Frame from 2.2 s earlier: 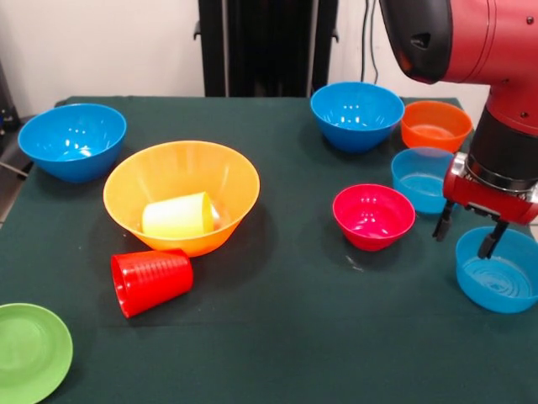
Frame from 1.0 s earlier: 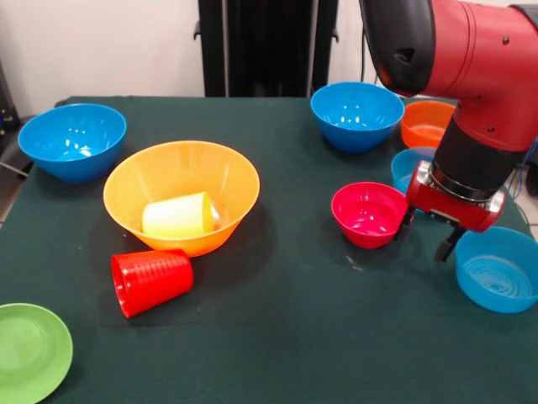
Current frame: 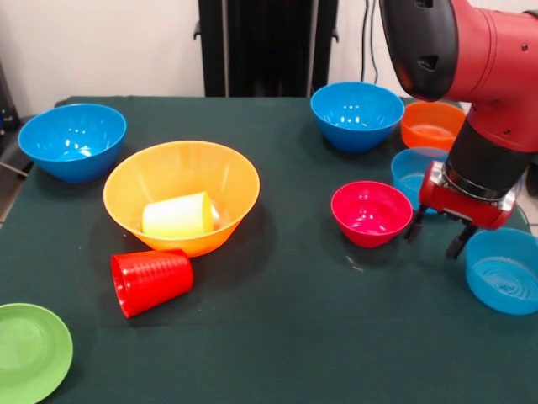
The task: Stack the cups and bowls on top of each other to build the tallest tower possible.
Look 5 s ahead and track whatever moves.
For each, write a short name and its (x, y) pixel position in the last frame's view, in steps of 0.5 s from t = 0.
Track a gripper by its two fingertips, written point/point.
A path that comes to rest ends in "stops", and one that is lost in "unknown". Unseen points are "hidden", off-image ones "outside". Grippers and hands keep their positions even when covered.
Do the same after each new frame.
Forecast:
translucent blue bowl: (512, 271) (512, 271) (512, 271) (512, 271) (512, 271) (512, 271) (512, 271) (512, 271) (508, 265) (500, 255) (492, 247)
robot gripper: (409, 240)/(451, 258) (403, 233)/(446, 251) (401, 181)/(446, 198) (416, 164)/(465, 179) (457, 176)/(508, 191) (469, 192)/(519, 206) (458, 210)/(504, 224) (445, 228)/(489, 242) (431, 234)/(475, 248) (427, 241)/(472, 253) (428, 248)/(474, 259)

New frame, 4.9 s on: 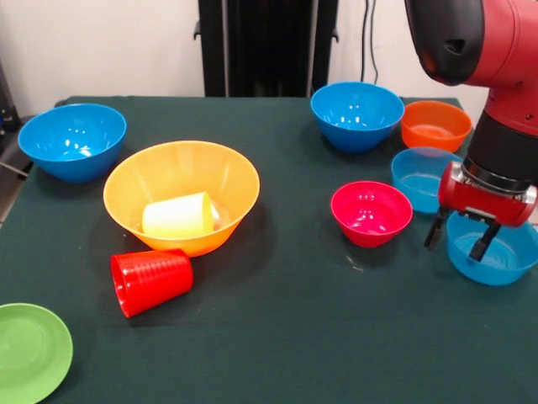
translucent blue bowl: (493, 247) (490, 250) (483, 276) (476, 274) (471, 268) (488, 228) (525, 201) (507, 195) (412, 203) (370, 200) (385, 194)
robot gripper: (429, 247)/(475, 258) (424, 248)/(468, 261) (427, 252)/(440, 258) (419, 251)/(434, 258) (426, 239)/(440, 245) (454, 188)/(471, 193) (490, 155)/(509, 159) (468, 152)/(487, 156) (371, 163)/(386, 167) (331, 164)/(344, 169) (346, 162)/(360, 165)

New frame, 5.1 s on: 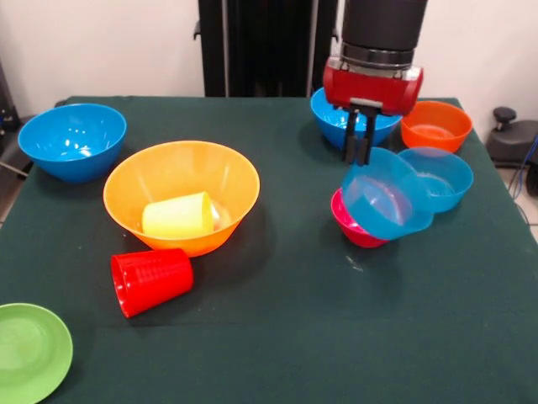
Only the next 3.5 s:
translucent blue bowl: (388, 194) (405, 134) (385, 91) (336, 89) (283, 101) (277, 112) (261, 111) (232, 116)
robot gripper: (348, 162)/(362, 164) (360, 96)/(376, 99) (336, 48)/(354, 50) (286, 46)/(304, 47) (238, 63)/(253, 64) (233, 79)/(248, 80) (213, 78)/(228, 79) (183, 84)/(199, 85)

